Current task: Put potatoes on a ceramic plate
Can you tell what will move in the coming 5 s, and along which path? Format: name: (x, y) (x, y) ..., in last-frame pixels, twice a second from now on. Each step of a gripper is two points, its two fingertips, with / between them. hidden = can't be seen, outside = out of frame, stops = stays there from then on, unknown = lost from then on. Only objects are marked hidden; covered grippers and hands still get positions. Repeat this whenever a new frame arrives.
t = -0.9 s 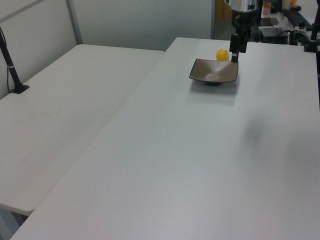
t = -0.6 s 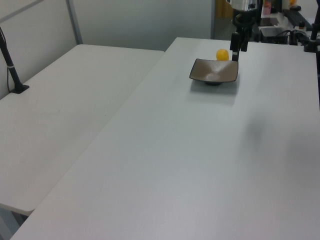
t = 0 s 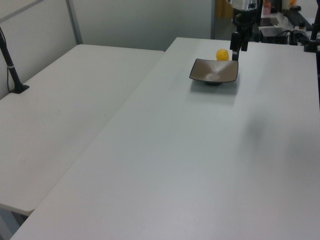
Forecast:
yellow potato: (222, 56) (222, 56) (222, 56) (222, 56) (222, 56) (222, 56) (223, 56) (224, 56) (227, 50) (223, 56) (218, 68)
gripper: (243, 52)/(235, 60) (237, 44)/(221, 49) (242, 38)/(224, 40) (245, 39)/(228, 40) (236, 46)/(219, 46) (233, 52)/(217, 52) (232, 55)/(217, 57) (229, 56)/(218, 57) (232, 50)/(221, 53) (229, 51)/(219, 54) (227, 59)/(215, 64)

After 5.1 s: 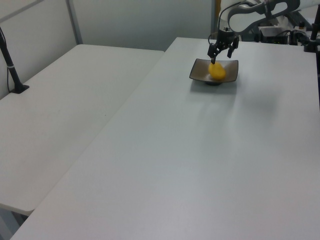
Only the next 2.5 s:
yellow potato: (217, 71) (210, 72) stops
gripper: (228, 58)/(214, 63) (232, 56)/(217, 62) (241, 51)/(231, 61) (243, 51)/(236, 61) stops

